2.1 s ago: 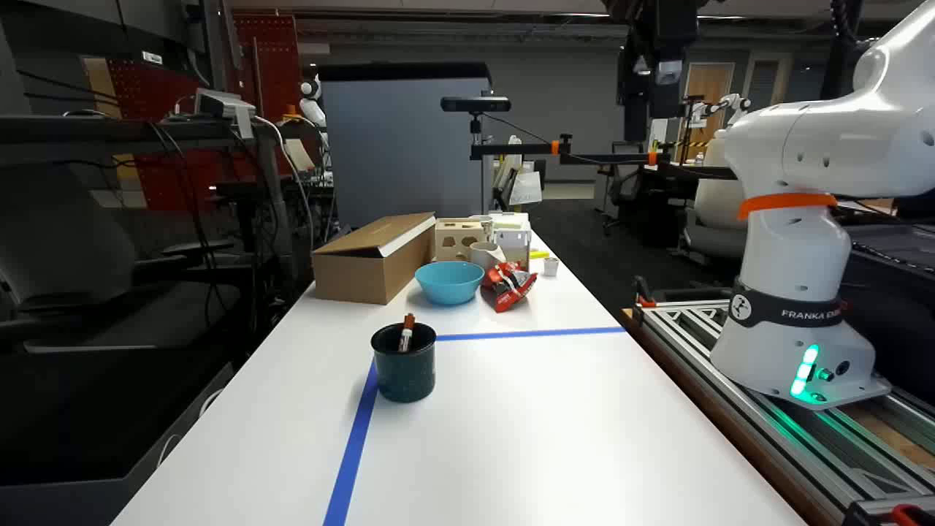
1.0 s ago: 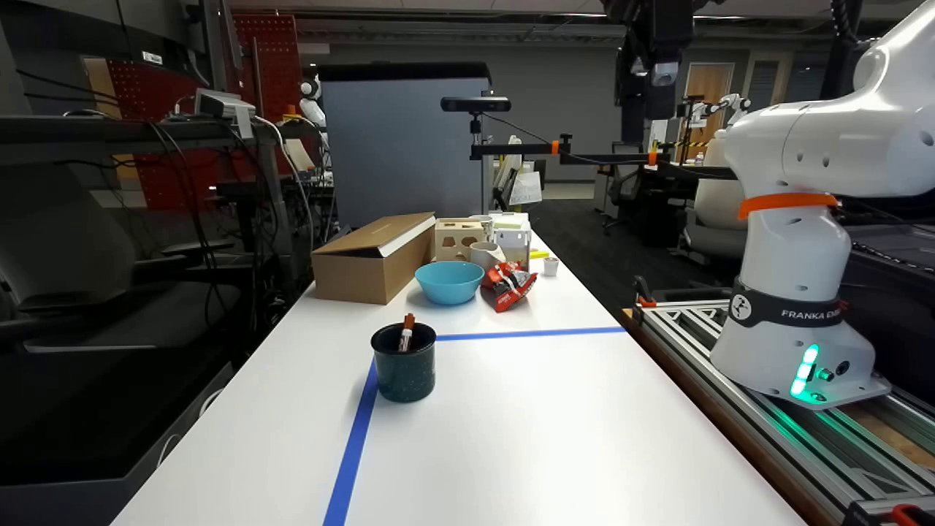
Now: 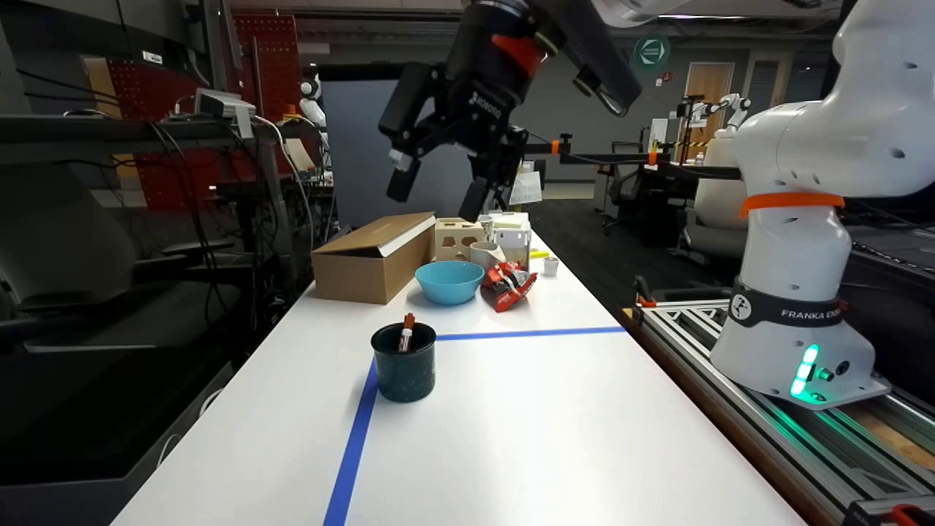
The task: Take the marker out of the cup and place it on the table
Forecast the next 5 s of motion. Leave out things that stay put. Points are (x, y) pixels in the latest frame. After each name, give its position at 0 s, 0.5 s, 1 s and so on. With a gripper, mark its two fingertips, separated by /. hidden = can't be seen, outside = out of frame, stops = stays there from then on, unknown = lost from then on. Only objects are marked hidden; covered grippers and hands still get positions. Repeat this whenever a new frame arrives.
gripper: (463, 220)/(399, 203) (427, 225)/(354, 202) (428, 233)/(363, 210) (436, 247)/(377, 228) (437, 260)/(380, 245) (442, 266)/(388, 252) (452, 270)/(399, 259) (453, 271)/(401, 261) (450, 269)/(398, 258) (455, 278)/(403, 267) (459, 289)/(407, 280)

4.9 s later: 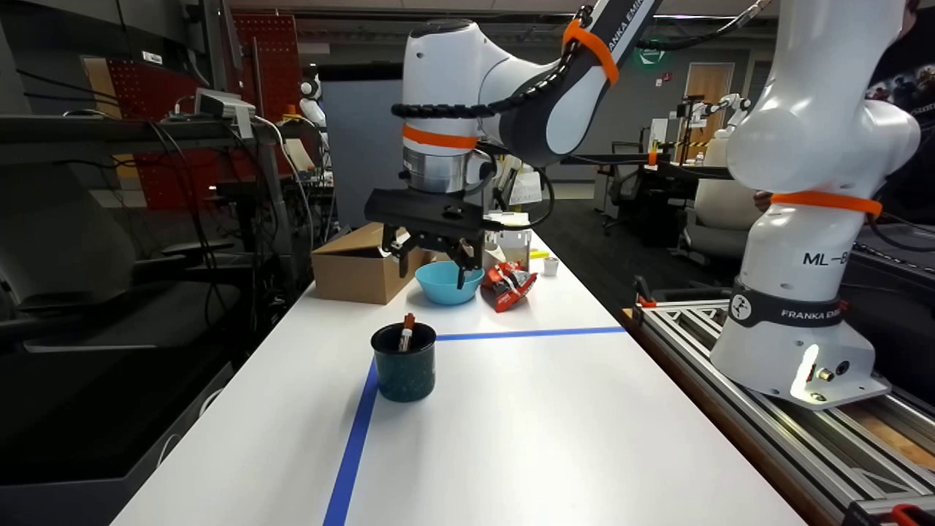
gripper: (458, 286)/(406, 276) (453, 296)/(401, 286) (436, 304)/(385, 292) (425, 321)/(376, 309) (416, 329)/(366, 316) (415, 320)/(365, 307) (417, 318)/(374, 307) (419, 324)/(388, 317) (416, 329)/(391, 324) (416, 333)/(393, 328) (413, 339)/(391, 335)

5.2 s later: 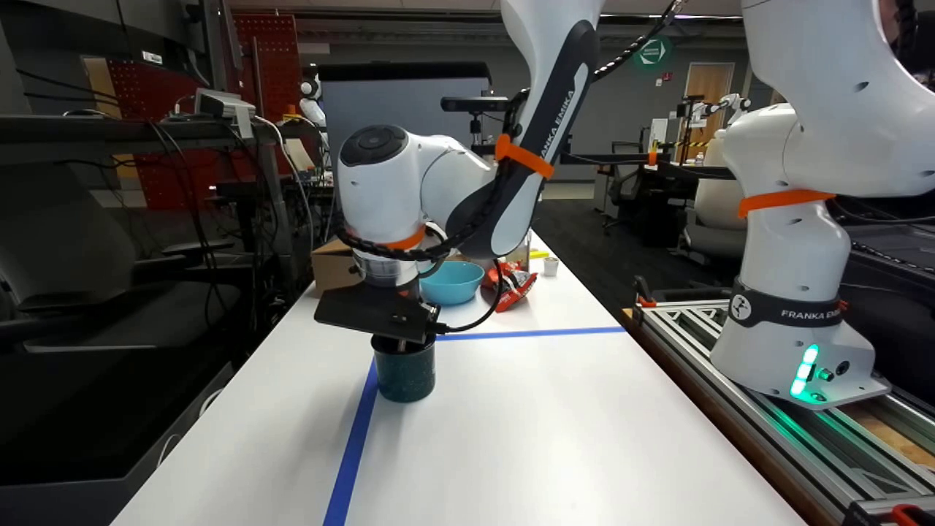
white marker with red cap: (400, 352) (392, 353) (386, 336) (403, 313) (444, 339) (489, 369) (501, 381) (500, 381) (482, 378) (444, 381) (430, 381)
gripper: (409, 341)/(389, 337) (400, 344)/(389, 342) (394, 324)/(383, 322) (407, 299)/(395, 296) (451, 332)/(438, 329) (495, 359)/(482, 358) (508, 370)/(496, 369) (506, 364)/(494, 363) (513, 352)/(482, 350) (529, 332)/(477, 327) (517, 287)/(465, 279)

